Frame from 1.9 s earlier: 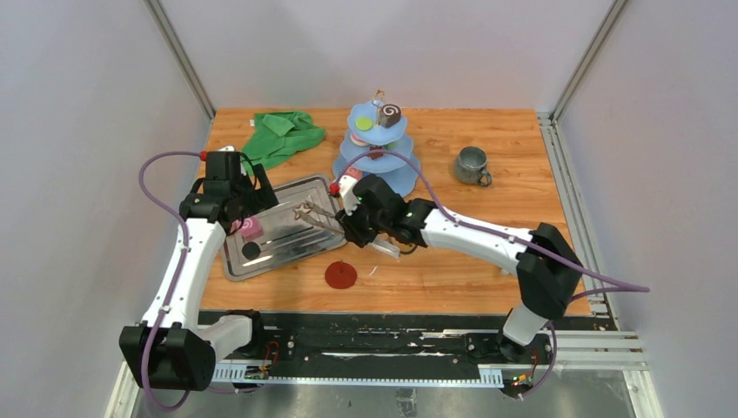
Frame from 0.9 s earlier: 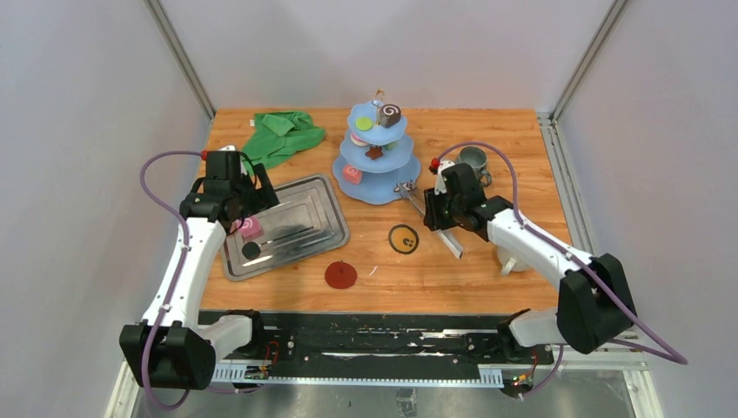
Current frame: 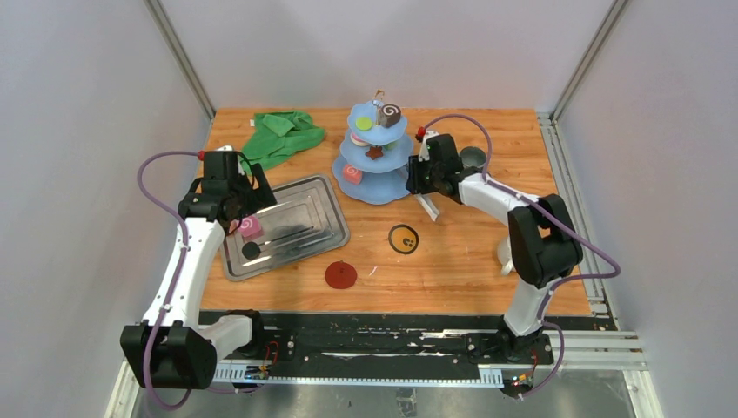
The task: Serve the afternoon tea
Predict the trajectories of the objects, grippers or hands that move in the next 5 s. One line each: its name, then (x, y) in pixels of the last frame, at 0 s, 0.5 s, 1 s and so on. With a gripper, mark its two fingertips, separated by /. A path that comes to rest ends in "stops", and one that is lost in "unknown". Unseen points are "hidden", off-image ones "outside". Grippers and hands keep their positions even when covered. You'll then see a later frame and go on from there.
metal tongs: (416, 189) (407, 188) (407, 186) (414, 190) (420, 207) (379, 223) (316, 231) (301, 234) (301, 238) (336, 235) (397, 225)
pink swirl roll cake: (250, 227) (250, 227) (250, 227) (250, 227) (250, 227) (250, 227) (250, 227) (249, 227) (253, 226) (292, 219) (363, 196)
robot's left gripper: (239, 212)/(271, 199) (239, 212)/(271, 199) (239, 212)/(271, 199) (239, 213)/(271, 199) (239, 213)/(271, 199) (221, 228)/(250, 208) (217, 237)/(241, 212) (214, 221)/(238, 196) (217, 221)/(240, 196) (221, 219)/(244, 194) (223, 216)/(245, 192)
robot's right gripper: (408, 186)/(416, 184) (398, 185)/(406, 183) (395, 182)/(404, 180) (402, 189)/(410, 187) (421, 202)/(429, 201) (368, 245)/(376, 239) (311, 237)/(317, 229) (296, 245)/(302, 236) (296, 241)/(297, 239) (334, 237)/(336, 235) (416, 231)/(419, 230)

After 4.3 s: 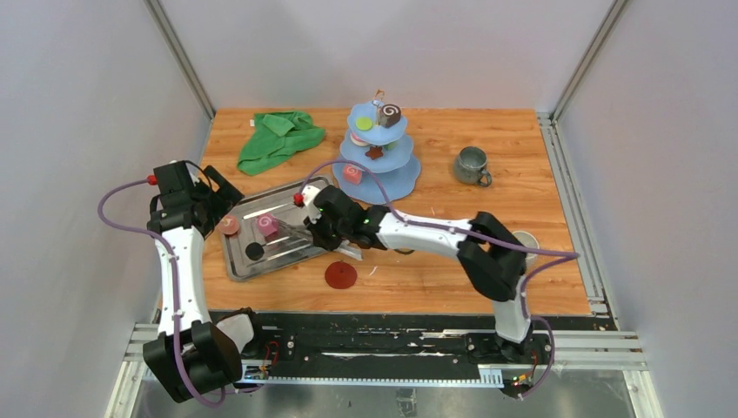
metal tongs: (315, 239) (376, 229) (436, 218) (426, 198) (422, 194) (421, 204) (396, 234) (353, 245) (318, 248) (307, 256) (301, 254)
pink swirl roll cake: (268, 226) (338, 204) (409, 182) hidden (396, 170) stops
robot's right gripper: (315, 242)/(317, 240) (390, 239)/(393, 237) (436, 219)/(440, 218) (424, 192)/(428, 191) (414, 195)/(424, 193) (422, 196)/(430, 194) (392, 240)/(399, 236) (329, 253)/(336, 245) (309, 259)/(315, 249) (304, 267)/(309, 256) (297, 264)/(303, 252)

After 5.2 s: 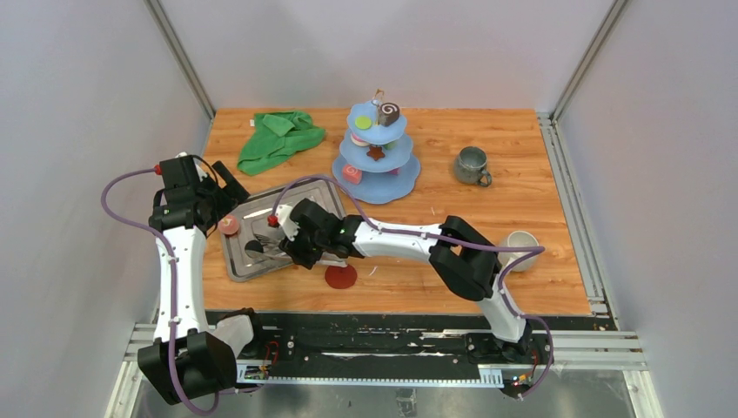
metal tongs: (300, 253) (299, 255) (330, 236) (376, 223) (410, 210) (408, 209) (408, 207) (428, 215) (472, 234) (508, 239) (507, 228)
round black cookie: (254, 248) (255, 246) (289, 222) (342, 205) (383, 189) stops
robot's left gripper: (221, 215)/(248, 193) (221, 215)/(248, 193) (221, 215)/(248, 193) (222, 214)/(249, 192) (223, 213)/(249, 191) (224, 212)/(250, 190) (224, 212)/(250, 190) (225, 212)/(250, 190) (244, 209)/(273, 193) (266, 206)/(298, 199) (269, 203)/(302, 198)
robot's right gripper: (295, 262)/(301, 250) (293, 265)/(298, 255) (311, 251)/(317, 241) (371, 226)/(380, 219) (403, 212)/(413, 208) (400, 209)/(410, 206) (399, 207)/(411, 204) (418, 206)/(422, 205) (470, 238)/(475, 238) (503, 238)/(508, 239) (509, 229)/(514, 231)

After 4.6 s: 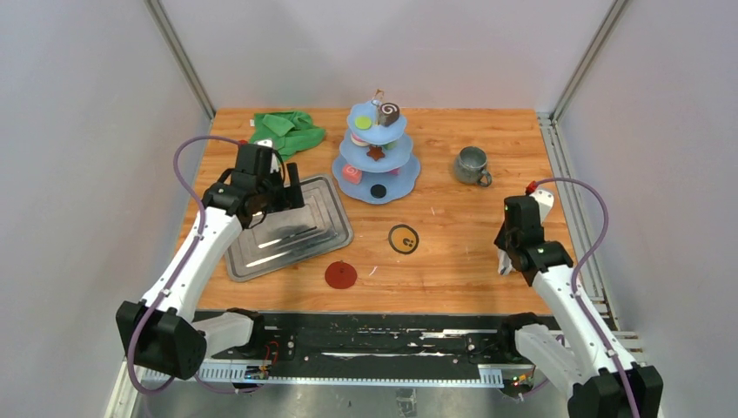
metal tongs: (509, 236) (506, 226) (508, 217) (513, 215) (509, 199) (501, 194) stops
white mug: (519, 251) (515, 247) (513, 245) hidden (542, 246) stops
robot's right gripper: (506, 234)/(511, 236) (510, 225)/(514, 227) (504, 218)/(509, 220) (512, 212)/(516, 214) (509, 201)/(514, 203) (499, 191)/(511, 196) (507, 170)/(527, 178) (552, 196)/(570, 211) (561, 220)/(578, 234) (555, 231)/(569, 242) (549, 248)/(561, 258)

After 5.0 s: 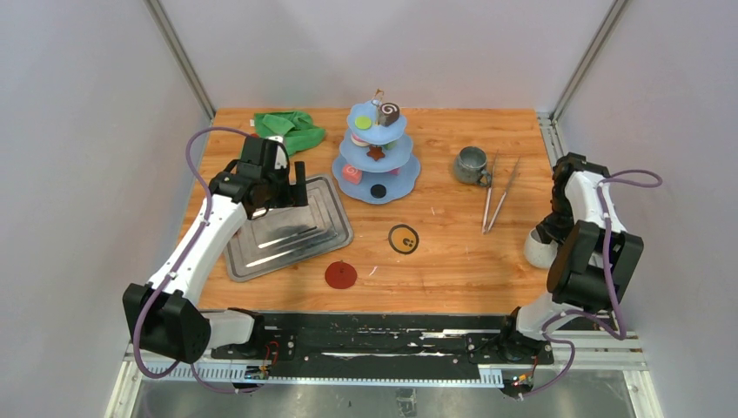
white mug: (544, 248) (545, 256) (543, 260) (537, 257) (514, 244) (470, 228) (428, 231) (409, 235) stops
robot's right gripper: (549, 249)/(561, 259) (547, 262)/(558, 272) (551, 267)/(562, 278) (554, 272)/(554, 273) (532, 258)/(532, 258) (491, 230)/(491, 230) (440, 216)/(441, 216) (420, 218)/(420, 218) (418, 220)/(418, 220) (415, 219)/(416, 218) (413, 217)/(420, 208)

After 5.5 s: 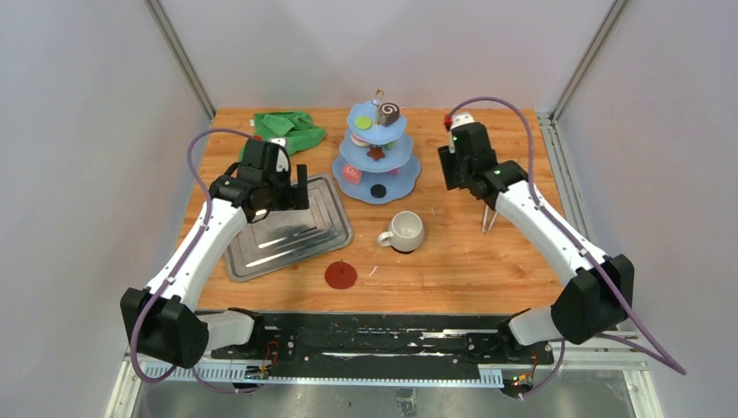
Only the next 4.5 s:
grey mug: hidden (472, 165) (472, 165) (472, 165) (447, 165) (387, 210) (344, 254) (336, 268) stops
robot's left gripper: (274, 203)/(308, 202) (274, 203)/(308, 202) (274, 203)/(307, 202) (273, 203)/(306, 201) (273, 203)/(306, 201) (263, 204)/(298, 201) (247, 209)/(282, 199) stops
robot's right gripper: (451, 176)/(468, 171) (473, 180)/(496, 181) (474, 175)/(496, 172) (476, 183)/(482, 182) (466, 183)/(470, 182) (391, 227)/(394, 223) (359, 269)/(361, 265) (355, 276)/(357, 272) (355, 278)/(357, 275) (352, 275)/(360, 261)

